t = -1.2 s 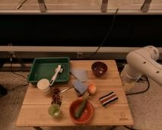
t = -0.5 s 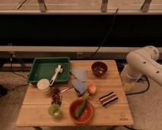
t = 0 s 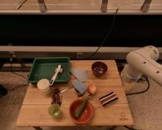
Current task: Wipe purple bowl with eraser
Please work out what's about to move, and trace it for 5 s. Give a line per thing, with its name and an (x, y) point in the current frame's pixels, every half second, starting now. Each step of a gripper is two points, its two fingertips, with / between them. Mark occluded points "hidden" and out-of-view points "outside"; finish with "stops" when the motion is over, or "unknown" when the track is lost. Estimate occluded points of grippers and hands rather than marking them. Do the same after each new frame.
striped eraser: (109, 99) (109, 99) (109, 99) (109, 99) (109, 99) (109, 99) (109, 99) (108, 99) (109, 98) (111, 94) (110, 84)
robot's right gripper: (124, 92)/(120, 77) (124, 92)/(120, 77) (124, 92)/(120, 77) (123, 94)/(119, 79) (119, 101)/(114, 87) (115, 104)/(110, 90) (114, 105)/(108, 92) (112, 105)/(106, 93) (111, 100)/(109, 97) (113, 96)/(112, 95) (112, 85)/(111, 84)

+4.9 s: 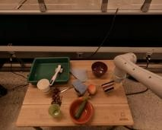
striped eraser: (110, 86) (109, 76) (108, 71) (104, 69) (100, 64) (98, 66) (101, 70) (105, 68) (104, 66) (98, 66) (101, 69)
robot's right gripper: (112, 87)/(112, 86) (111, 77)/(110, 76) (109, 72)/(109, 72) (107, 70)/(106, 69) (103, 66)/(103, 66) (100, 67)/(100, 66) (102, 73)/(102, 72) (108, 69)/(108, 68) (105, 68)/(105, 67) (101, 68)/(101, 68) (103, 71)/(103, 70)

